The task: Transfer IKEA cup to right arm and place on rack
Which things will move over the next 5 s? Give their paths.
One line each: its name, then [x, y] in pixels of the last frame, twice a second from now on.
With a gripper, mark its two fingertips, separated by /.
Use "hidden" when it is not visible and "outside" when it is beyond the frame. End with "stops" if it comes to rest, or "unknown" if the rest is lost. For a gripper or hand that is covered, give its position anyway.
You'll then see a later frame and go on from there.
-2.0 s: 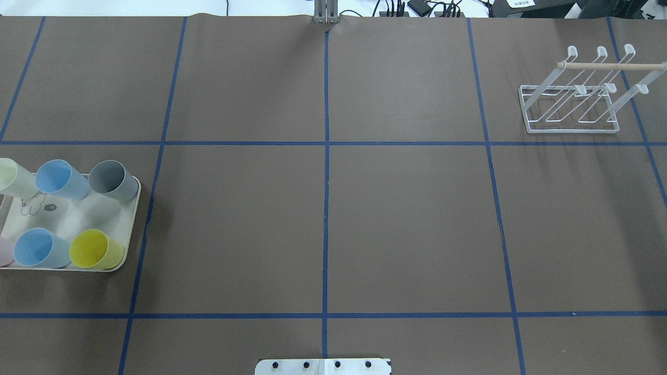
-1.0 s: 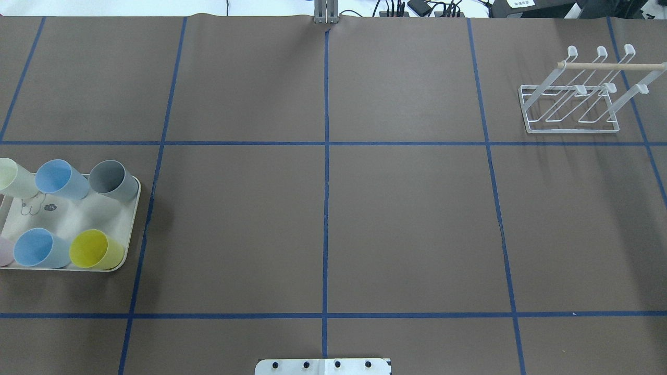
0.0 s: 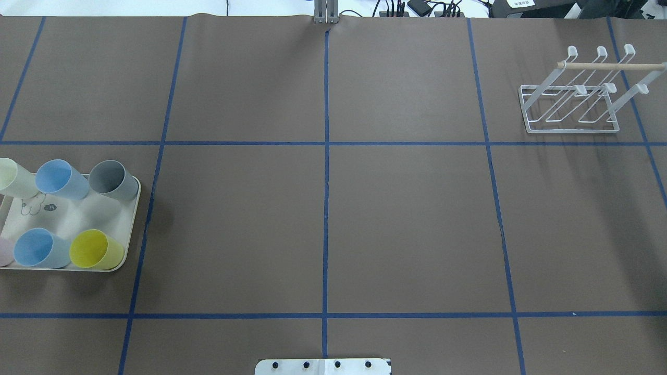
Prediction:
white cup: [16, 179] [16, 179] [16, 179] [16, 179] [16, 179] [16, 179] [16, 179] [16, 179] [17, 178] [17, 173] [11, 140]
robot's left gripper: outside outside outside outside outside outside outside outside/[3, 168] outside/[2, 170] [1, 165]/[1, 165] outside
robot's right gripper: outside outside outside [640, 144]/outside [582, 163]/[620, 156] [576, 166]/[613, 160] [576, 166]/[614, 160] [577, 166]/[615, 160] [577, 167]/[615, 160] [576, 165]/[614, 159] [562, 151]/[599, 142]

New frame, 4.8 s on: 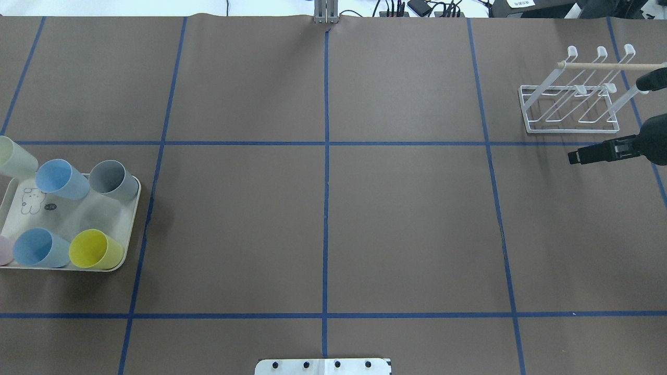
white cup: [14, 158] [6, 101] [53, 70] [111, 49] [185, 63] [259, 77] [313, 90] [321, 103] [329, 116] [332, 124] [332, 126]
robot's left gripper: outside outside outside [98, 55]/[98, 55] [205, 80]/[206, 79] [270, 97]/[270, 96] [291, 110]/[292, 109] [301, 123]/[301, 122] [304, 132]/[304, 131] [306, 138]/[307, 137] [307, 139]/[307, 138]
robot's right gripper: [570, 158]/[608, 151] [539, 135]/[572, 123] [514, 121]/[538, 101] [472, 107]/[496, 82] [434, 107]/[458, 71] [368, 134]/[392, 92] [333, 153]/[356, 107] [328, 155]/[351, 108] stops

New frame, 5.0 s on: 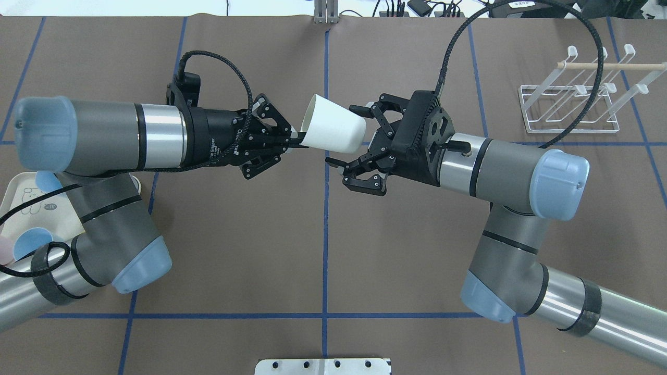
white cup: [332, 126] [332, 127] [331, 127] [331, 125] [334, 122] [335, 119] [377, 97] [441, 72] [530, 48] [595, 38] [617, 36]
robot's left gripper: [307, 139]/[307, 138] [306, 140]/[307, 139] [306, 140]/[307, 139] [306, 140]/[307, 139] [301, 148]/[310, 128] [265, 161]/[286, 127] [223, 162]/[247, 142] [205, 159]/[233, 145] stops
robot's right gripper: [327, 159]/[349, 112] [327, 160]/[348, 112] [327, 155]/[347, 113] [328, 150]/[344, 115] [331, 149]/[346, 116] [338, 145]/[353, 112] [371, 125]/[389, 96] [436, 100]/[458, 75] [545, 70]/[561, 38] [633, 46]/[635, 10] [655, 35]/[646, 3]

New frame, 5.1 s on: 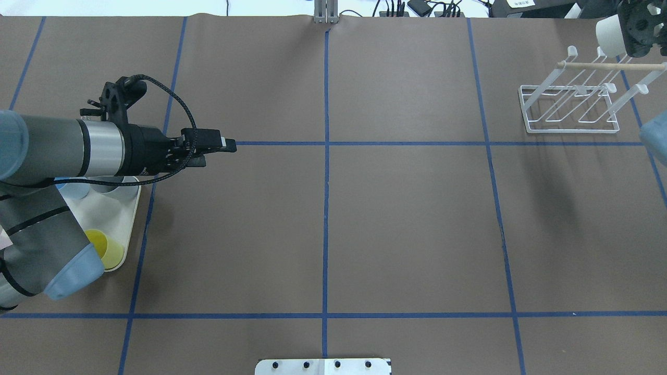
white cup: [618, 36] [617, 36] [618, 36] [615, 38] [609, 44] [602, 51] [595, 58] [589, 65] [589, 66] [590, 67] hidden
robot's left gripper: [206, 160]/[233, 146] [205, 160]/[232, 147] [204, 161]/[232, 147] [204, 161]/[232, 147] [204, 161]/[232, 148] [204, 161]/[232, 148] [205, 162]/[233, 148] [205, 162]/[233, 149] [191, 159]/[219, 148] [106, 145]/[136, 146] [31, 141]/[64, 154]
robot's right gripper: [659, 31]/[648, 0] [654, 30]/[642, 1] [654, 33]/[642, 6] [650, 33]/[638, 6] [644, 36]/[631, 10] [639, 42]/[626, 18] [637, 46]/[621, 18] [636, 47]/[619, 16] [613, 39]/[604, 2] [579, 58]/[592, 10] [524, 78]/[556, 40]

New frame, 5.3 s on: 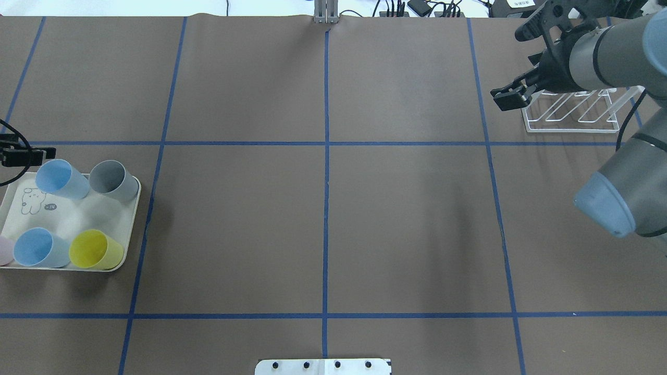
light blue cup: [61, 179] [61, 179] [61, 179] [61, 179] [61, 179] [62, 179] [61, 177] [56, 167] [56, 116] [150, 87] [249, 96]
robot's left gripper: [18, 140]/[52, 153] [11, 147]/[45, 160] [12, 151]/[45, 164] [22, 157]/[52, 170] [39, 163]/[52, 169] [44, 165]/[50, 168] [46, 170]/[47, 170] [16, 142]/[16, 143] [31, 107]/[31, 107] [120, 88]/[120, 87] [233, 105]/[233, 104]
robot's right gripper: [494, 95]/[528, 63] [481, 105]/[515, 74] [480, 107]/[514, 76] [480, 108]/[514, 78] [481, 109]/[514, 78] [481, 109]/[514, 79] [479, 109]/[513, 79] [472, 111]/[504, 79] [444, 115]/[473, 81] [404, 134]/[430, 97] [351, 151]/[378, 110]

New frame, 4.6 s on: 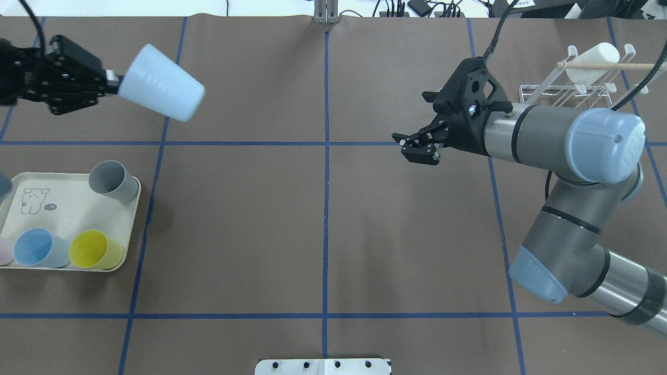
light blue cup: [160, 84] [260, 97] [295, 111] [308, 125] [314, 137] [317, 140] [318, 139] [318, 138] [321, 138] [341, 133] [409, 104]
robot's left gripper: [136, 88]/[136, 88] [240, 107]/[241, 106] [270, 120]/[271, 119] [282, 134]/[283, 134] [286, 146]/[287, 145] [290, 148]/[291, 147] [290, 147]/[291, 147] [291, 147]/[292, 146] [266, 151]/[281, 124] [200, 142]/[221, 118] [150, 129]/[180, 123]
robot's right gripper: [397, 136]/[424, 98] [346, 154]/[372, 113] [327, 171]/[352, 126] [320, 173]/[344, 126] [317, 175]/[341, 127] [316, 176]/[340, 128] [314, 169]/[334, 129] [313, 164]/[332, 130] [316, 162]/[334, 128] [351, 159]/[369, 127] [410, 127]/[429, 97]

